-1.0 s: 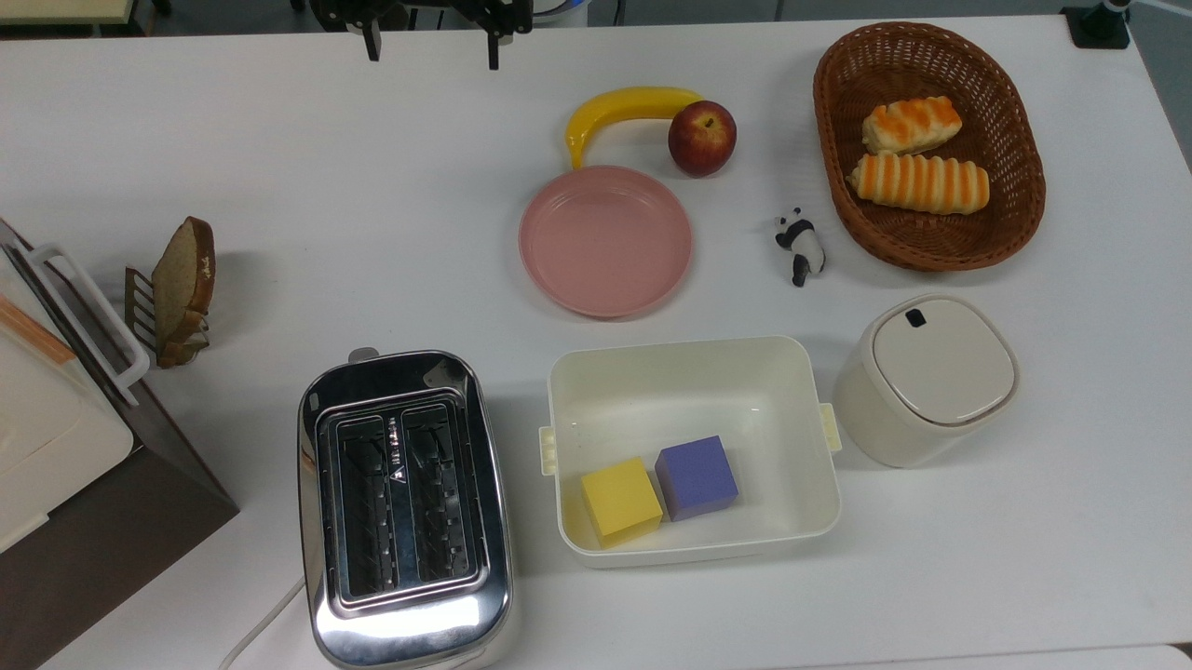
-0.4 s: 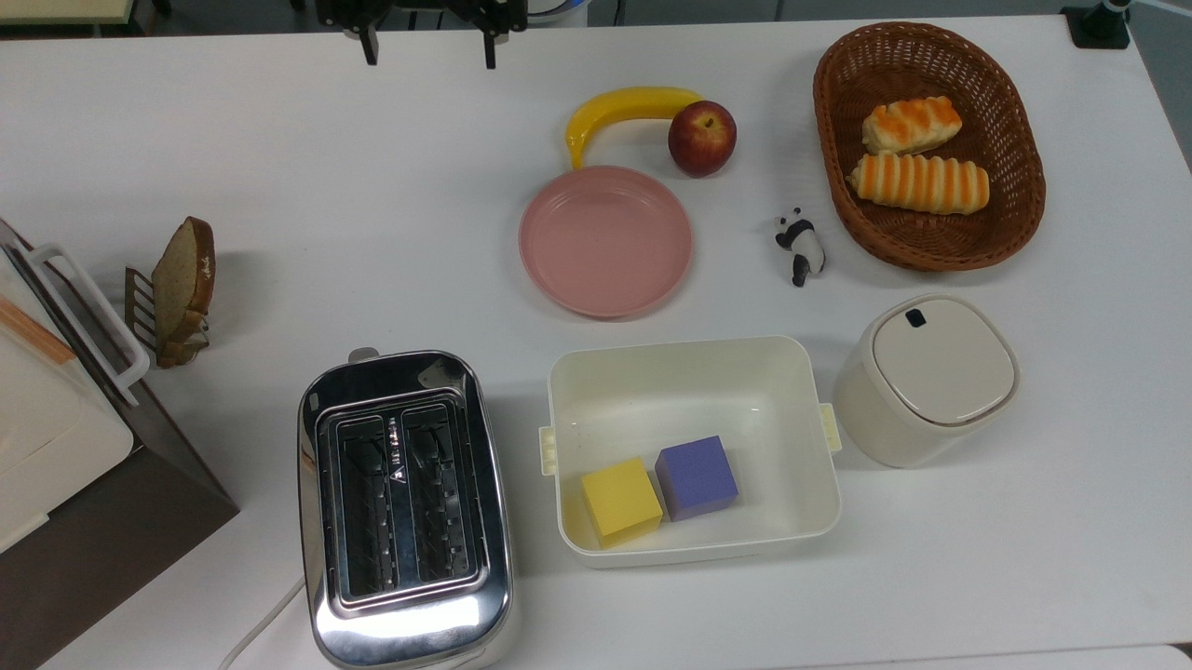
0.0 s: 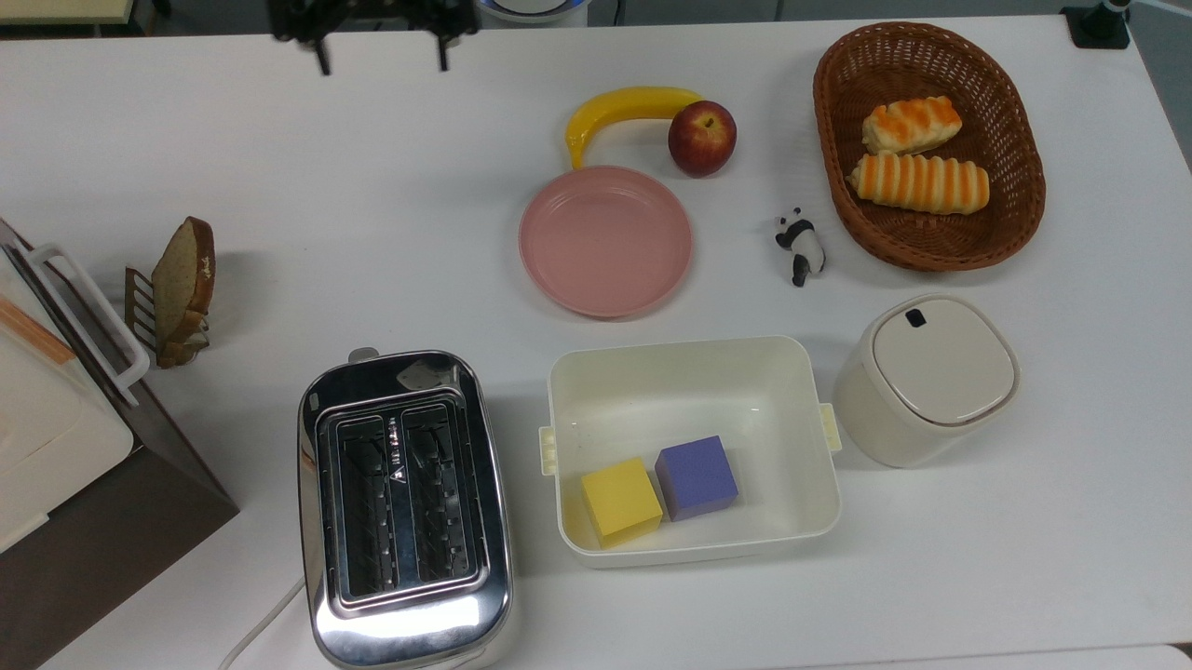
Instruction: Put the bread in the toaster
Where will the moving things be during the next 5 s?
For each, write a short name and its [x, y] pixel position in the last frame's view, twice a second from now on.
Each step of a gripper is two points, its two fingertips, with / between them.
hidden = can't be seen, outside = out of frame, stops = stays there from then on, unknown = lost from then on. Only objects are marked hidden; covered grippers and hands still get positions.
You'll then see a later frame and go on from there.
slice of bread: [182, 290] [182, 290] [182, 290] [182, 290] [182, 290] [182, 292] [171, 298] [210, 303] [251, 307] [326, 332] [397, 418]
gripper: [334, 66]/[442, 62] [227, 123]/[331, 118] [169, 207]/[263, 205] [165, 228]/[220, 227] [160, 231]/[221, 230] [170, 240]/[215, 238] [162, 238]/[173, 237] [174, 240]/[186, 240] [214, 186]/[229, 186] [322, 212]/[337, 211] [388, 328]/[402, 328]

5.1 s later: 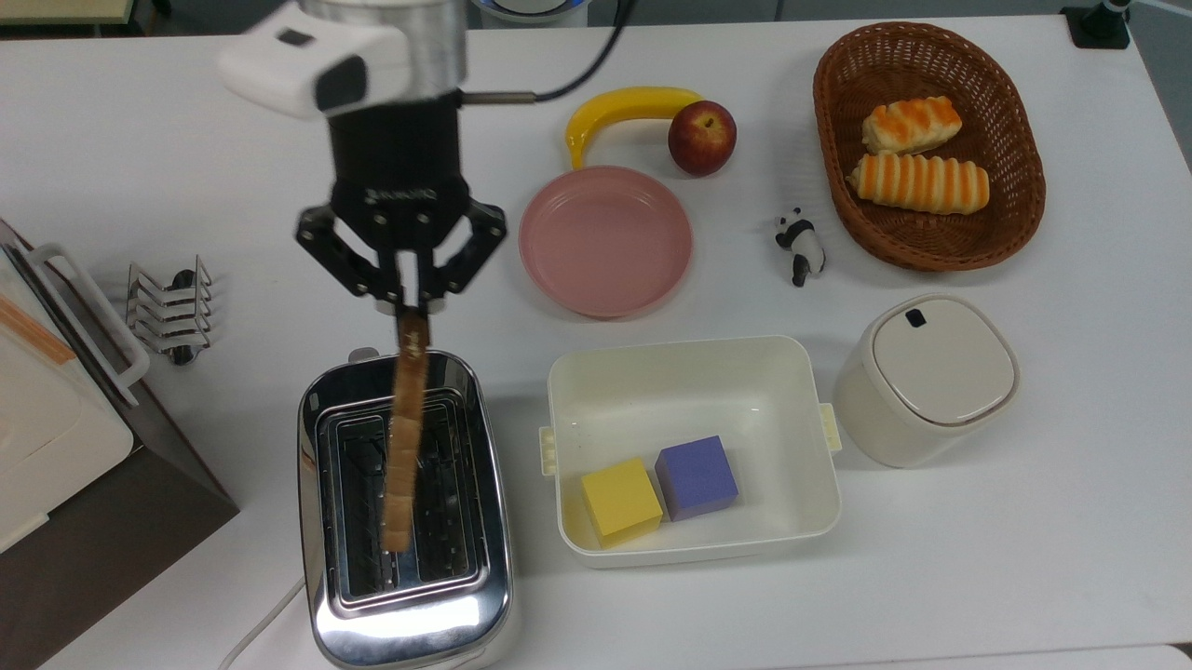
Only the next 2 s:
slice of bread: [404, 430] [433, 441] [445, 444] [448, 478] [449, 490]
gripper: [401, 335]/[414, 335] [436, 355]/[450, 354] [447, 363]/[460, 362] [401, 358]/[495, 352] [428, 317]/[541, 313]

